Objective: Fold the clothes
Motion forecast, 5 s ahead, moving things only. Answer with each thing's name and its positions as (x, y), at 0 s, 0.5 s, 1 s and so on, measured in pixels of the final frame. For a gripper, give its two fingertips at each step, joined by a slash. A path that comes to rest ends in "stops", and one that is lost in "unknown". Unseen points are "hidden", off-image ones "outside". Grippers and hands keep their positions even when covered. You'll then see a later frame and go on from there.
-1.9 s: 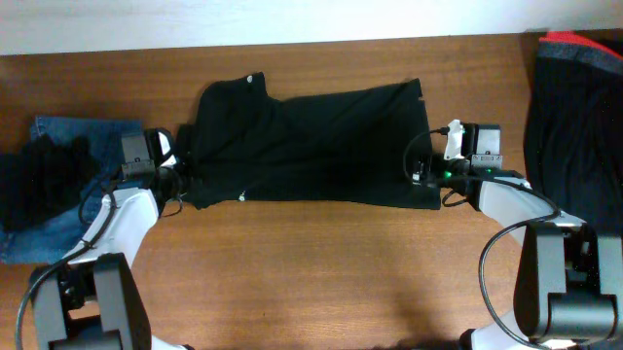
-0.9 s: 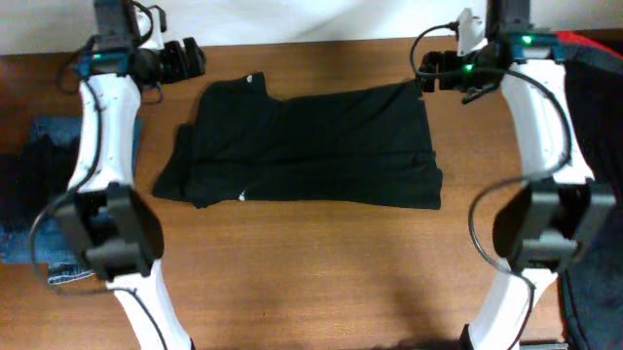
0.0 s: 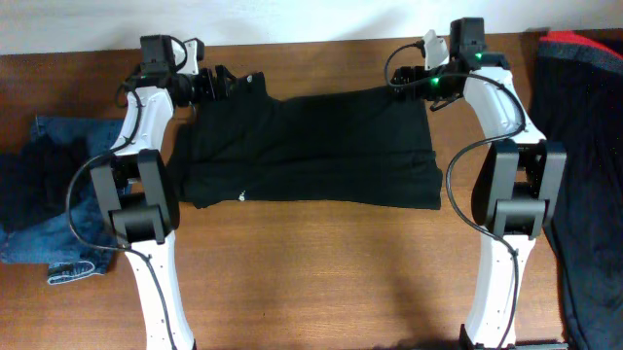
black shirt with white logo: (306, 150) (306, 150) (306, 150) (306, 150) (306, 150) (305, 156) (304, 167) (304, 167) (304, 167) (318, 167) (344, 166)
robot's left gripper: (203, 88)/(235, 81) (205, 88)/(234, 82) (214, 85)/(225, 83) (217, 84)/(222, 84) (223, 97)/(223, 97) (213, 97)/(213, 97) (191, 140)/(191, 140) (175, 155)/(202, 150) stops
robot's right gripper: (388, 89)/(421, 89) (388, 90)/(421, 90) (390, 87)/(419, 87) (402, 88)/(407, 88) (426, 105)/(426, 105) (435, 125)/(435, 125) (452, 151)/(454, 151) (444, 158)/(463, 160) (420, 172)/(442, 178) (415, 171)/(415, 171) (488, 158)/(488, 158)

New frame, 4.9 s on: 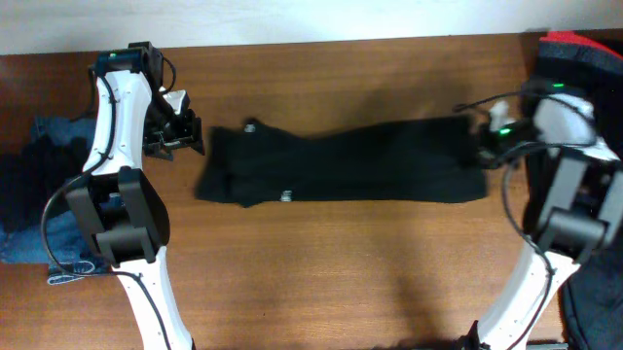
black shirt with white logo: (346, 165) (337, 167) stops
robot's right gripper: (469, 163)/(470, 163) (416, 149)/(416, 149) (374, 165)/(400, 156) (403, 172)/(424, 168) (373, 192)/(389, 185) (366, 182)/(381, 175) (388, 182)/(408, 178) (365, 204)/(371, 200) (384, 159)/(397, 155) (397, 140)/(411, 136) (398, 139)/(409, 137)

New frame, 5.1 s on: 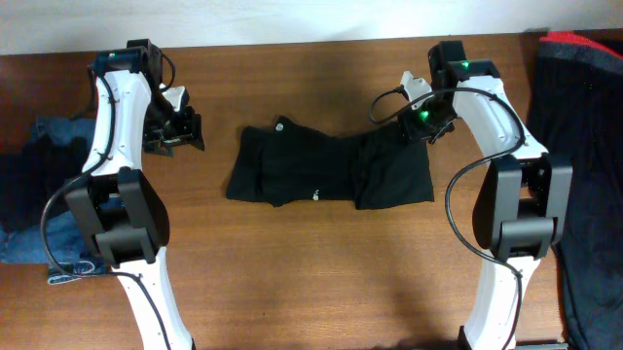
black shirt with white logo: (333, 166) (333, 165) (333, 165) (333, 165) (333, 165) (334, 165) (340, 166) (331, 163) (291, 156) (268, 149) (290, 149)
robot's left gripper: (174, 151)/(202, 146) (174, 152)/(202, 146) (173, 151)/(202, 146) (195, 140)/(233, 131) (243, 148)/(278, 149) (232, 162)/(270, 163) (261, 168)/(287, 164) (275, 167)/(275, 167) (190, 155)/(190, 155) (235, 122)/(235, 121) (316, 137)/(354, 152)
robot's right gripper: (398, 139)/(409, 137) (388, 128)/(391, 128) (346, 134)/(370, 126) (415, 116)/(448, 115) (417, 118)/(451, 117) (417, 118)/(451, 118) (417, 119)/(452, 118) (417, 119)/(452, 118) (417, 120)/(452, 119) stops

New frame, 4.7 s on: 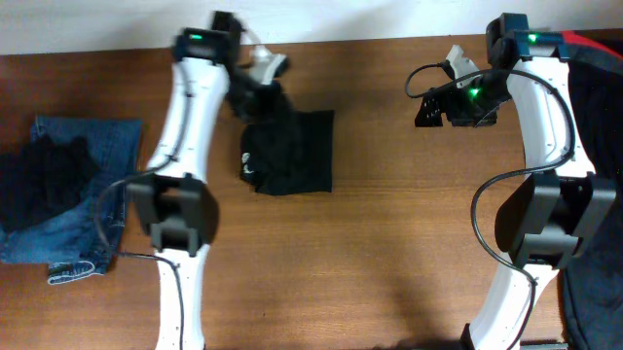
black shirt with white logo: (287, 149) (293, 149) (295, 149) (305, 150) (270, 145) (122, 142) (62, 163) (55, 173) stops
robot's left gripper: (287, 119)/(294, 120) (299, 133)/(338, 147) (226, 121)/(262, 118) (267, 148)/(280, 143) (238, 140)/(241, 139) (107, 130)/(112, 128) (11, 168)/(17, 164) outside/(22, 171) (19, 126)/(69, 98) (161, 60)/(216, 64) (151, 78)/(211, 87)
robot's right gripper: (417, 123)/(452, 123) (416, 124)/(453, 125) (412, 125)/(450, 125) (413, 125)/(449, 125) (413, 125)/(449, 125) (413, 127)/(450, 126) (413, 127)/(450, 127) (413, 129)/(450, 129) (422, 121)/(462, 118) (433, 95)/(478, 90) (468, 110)/(524, 108)

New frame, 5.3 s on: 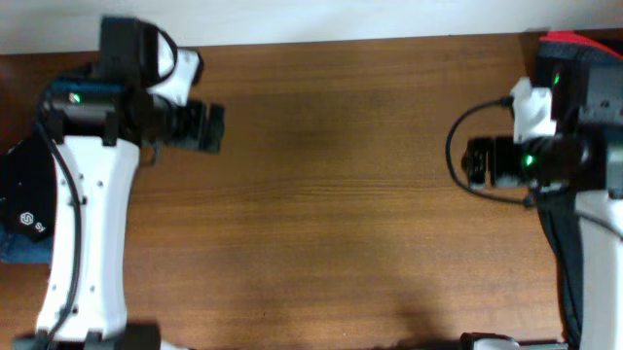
robot's left gripper: (170, 122)/(225, 131) (165, 219)/(221, 231) (166, 244)/(221, 255) (167, 245)/(221, 255) (167, 245)/(221, 255) (167, 245)/(221, 255) (167, 245)/(221, 256) (164, 240)/(219, 249) (169, 219)/(223, 225) stops
robot's right gripper: (462, 164)/(519, 162) (470, 230)/(531, 230) (473, 234)/(535, 234) (466, 237)/(527, 235) (458, 200)/(515, 199) (449, 209)/(500, 210) stops

